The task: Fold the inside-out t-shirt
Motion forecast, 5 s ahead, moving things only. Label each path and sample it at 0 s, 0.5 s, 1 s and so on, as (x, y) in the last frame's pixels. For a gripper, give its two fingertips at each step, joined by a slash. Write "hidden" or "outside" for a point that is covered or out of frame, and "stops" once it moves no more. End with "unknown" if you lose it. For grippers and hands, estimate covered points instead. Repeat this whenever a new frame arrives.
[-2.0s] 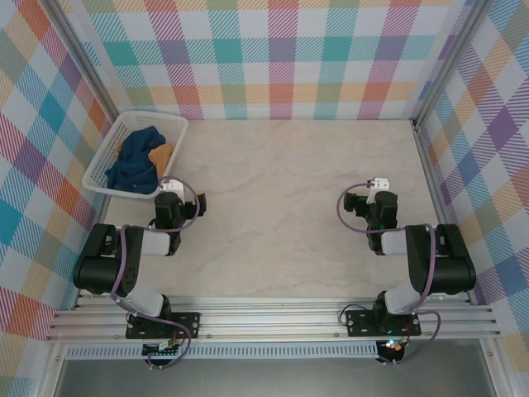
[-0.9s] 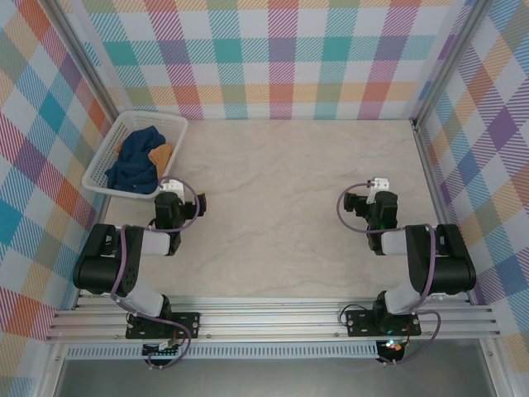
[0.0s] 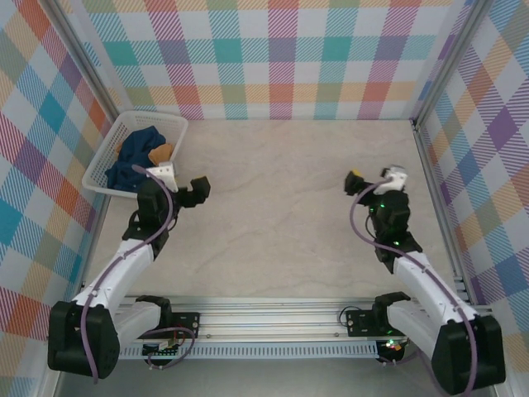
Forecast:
navy blue t-shirt: (136, 162) (136, 162) (136, 163) (155, 138) (179, 108) (270, 173) (280, 197) (282, 193) (288, 180) (290, 181) (292, 182)
robot's left gripper: (159, 182)/(186, 171) (108, 172)/(130, 154) (110, 175)/(125, 159) (95, 131)/(96, 130) (151, 62)/(152, 61) (261, 141)/(275, 140) (215, 180)/(238, 174) (225, 207)/(233, 206) (190, 130)/(190, 130) (111, 110)/(112, 110) (206, 136)/(207, 136)
robot's right gripper: (360, 170)/(390, 177) (316, 174)/(345, 173) (313, 180)/(341, 180) (312, 184)/(340, 184) (318, 174)/(348, 173) (346, 165)/(379, 166) (302, 207)/(325, 204) (302, 216)/(308, 216) (362, 118)/(362, 118) (383, 109)/(383, 109) (358, 110)/(372, 109)

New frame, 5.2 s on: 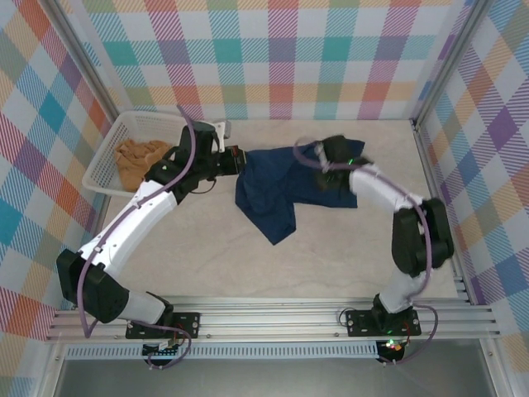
navy blue t-shirt: (293, 182) (293, 180) (293, 180) (300, 184) (306, 188) (292, 172) (291, 184) (290, 192) (290, 198) stops
robot's left gripper: (226, 149)/(226, 149) (233, 152)/(233, 152) (228, 150)/(228, 150) (202, 185)/(226, 179) (228, 217)/(245, 217) (211, 148)/(211, 148) (108, 113)/(108, 113) (165, 95)/(170, 94) (196, 163)/(217, 157) (234, 219)/(246, 217) (235, 214)/(235, 214)
robot's right gripper: (325, 179)/(344, 172) (256, 213)/(270, 200) (266, 189)/(266, 189) (343, 147)/(343, 147) (340, 159)/(340, 159) (368, 128)/(368, 128) (444, 100)/(444, 100) (381, 85)/(381, 85) (338, 161)/(356, 158) (324, 216)/(340, 216) (329, 216)/(329, 215)

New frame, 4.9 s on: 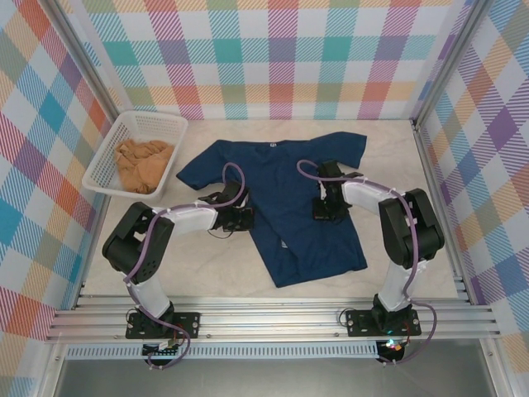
navy blue t-shirt: (291, 198) (291, 192) (291, 192) (293, 191) (293, 191) (286, 187) (284, 186) (284, 186) (285, 186) (287, 188) (289, 189)
robot's left gripper: (237, 215)/(237, 215) (222, 205)/(222, 205) (220, 217)/(236, 217) (286, 233)/(297, 238) (296, 233)/(297, 233) (291, 190)/(291, 190) (296, 185)/(296, 185) (293, 185)/(293, 185) (294, 182)/(294, 182) (289, 181)/(289, 181) (297, 182)/(297, 182)
robot's right gripper: (326, 217)/(326, 217) (334, 209)/(335, 209) (329, 203)/(340, 203) (336, 200)/(349, 201) (338, 201)/(351, 202) (308, 231)/(318, 226) (301, 235)/(305, 232) (323, 224)/(332, 222) (307, 244)/(321, 237) (336, 229)/(339, 228) (367, 213)/(367, 213)

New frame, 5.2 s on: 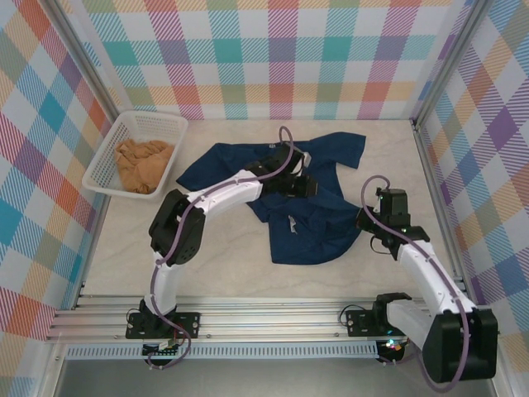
navy blue t-shirt: (289, 189) (289, 188) (289, 187) (288, 187) (288, 187) (288, 187) (286, 186) (286, 183) (283, 179) stops
robot's left gripper: (294, 180)/(303, 180) (303, 212)/(318, 216) (309, 209)/(324, 216) (312, 208)/(327, 215) (311, 209)/(316, 212) (304, 198)/(304, 198) (296, 187)/(296, 187) (286, 175)/(286, 175) (277, 168)/(277, 168) (259, 165)/(259, 165) (264, 156)/(264, 156)
robot's right gripper: (367, 214)/(367, 214) (362, 205)/(362, 205) (363, 204)/(364, 204) (363, 217)/(363, 217) (363, 217)/(363, 217) (366, 219)/(370, 220) (314, 228)/(320, 226) (288, 213)/(289, 213) (275, 175)/(279, 174) (279, 177)/(286, 174) (277, 174)/(285, 173)

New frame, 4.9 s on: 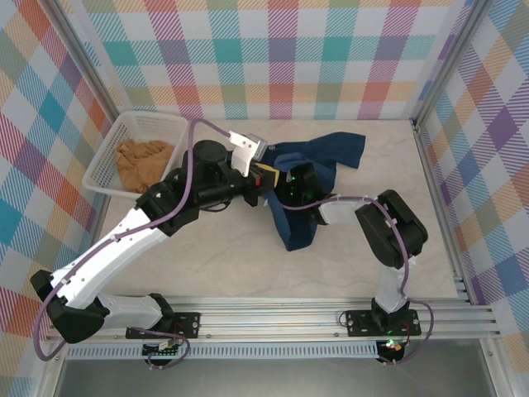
navy blue t-shirt: (283, 178) (269, 180) (266, 188) (263, 185) (267, 193) (274, 183) (271, 180) (266, 191) (270, 192) (279, 181) (284, 185)
robot's left gripper: (262, 160)/(263, 160) (253, 129)/(253, 129) (228, 102)/(228, 102) (190, 100)/(191, 100) (173, 140)/(173, 140) (200, 178)/(200, 178) (209, 176)/(209, 175) (195, 189)/(199, 186) (236, 168)/(249, 164) (226, 160)/(227, 160) (217, 176)/(234, 174)
robot's right gripper: (278, 176)/(286, 174) (269, 168)/(281, 166) (270, 188)/(289, 182) (284, 196)/(284, 196) (277, 180)/(277, 180) (281, 162)/(282, 162) (278, 117)/(278, 117) (285, 148)/(285, 148) (284, 147)/(284, 146) (297, 119)/(297, 119) (290, 125)/(290, 125)

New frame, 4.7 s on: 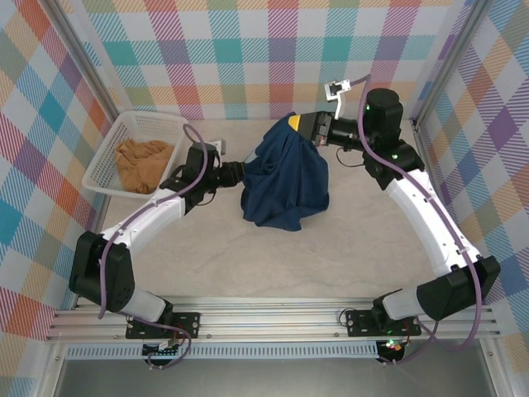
navy blue t-shirt: (284, 178) (283, 187) (282, 188) (274, 195) (267, 203) (266, 204) (266, 204) (266, 202) (280, 174) (300, 144) (297, 172)
robot's left gripper: (214, 166)/(225, 163) (235, 172)/(249, 173) (253, 163)/(258, 163) (222, 140)/(222, 140) (228, 138)/(228, 138) (225, 137)/(225, 137) (223, 139)/(223, 139) (222, 139)/(222, 139) (218, 137)/(218, 137) (189, 57)/(189, 57) (266, 92)/(267, 92)
robot's right gripper: (294, 117)/(294, 117) (289, 125)/(289, 125) (288, 125)/(288, 125) (313, 125)/(314, 125) (302, 172)/(316, 167) (284, 190)/(297, 180) (279, 204)/(292, 191) (277, 194)/(281, 190) (322, 137)/(322, 137) (428, 62)/(428, 62) (443, 3)/(443, 2)

